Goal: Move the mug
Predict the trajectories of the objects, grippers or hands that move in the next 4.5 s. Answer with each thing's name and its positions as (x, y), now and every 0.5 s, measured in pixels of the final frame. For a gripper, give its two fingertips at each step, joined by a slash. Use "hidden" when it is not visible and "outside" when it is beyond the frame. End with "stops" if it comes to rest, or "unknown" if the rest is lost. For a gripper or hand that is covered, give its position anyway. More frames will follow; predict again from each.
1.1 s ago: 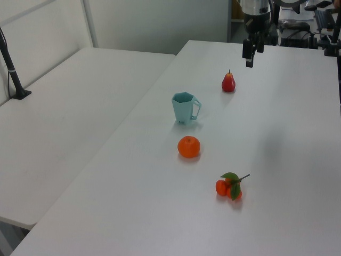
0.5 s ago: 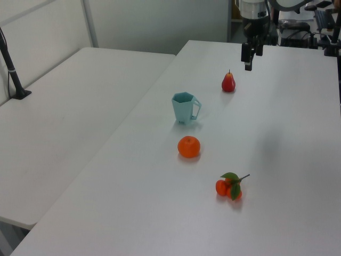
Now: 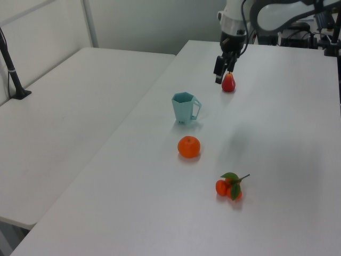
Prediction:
light blue hexagonal mug: (185, 108) (185, 108) (185, 108) (184, 105) (188, 99) (217, 95) (240, 108) (246, 110) stops
gripper: (230, 72)/(219, 83) (213, 90)/(203, 101) (203, 103)/(196, 115) (198, 107)/(195, 111) (197, 98)/(194, 102) (233, 93)/(231, 96) (254, 106)/(251, 110) (260, 106)/(254, 113) (255, 79)/(245, 92) (249, 46)/(238, 58)

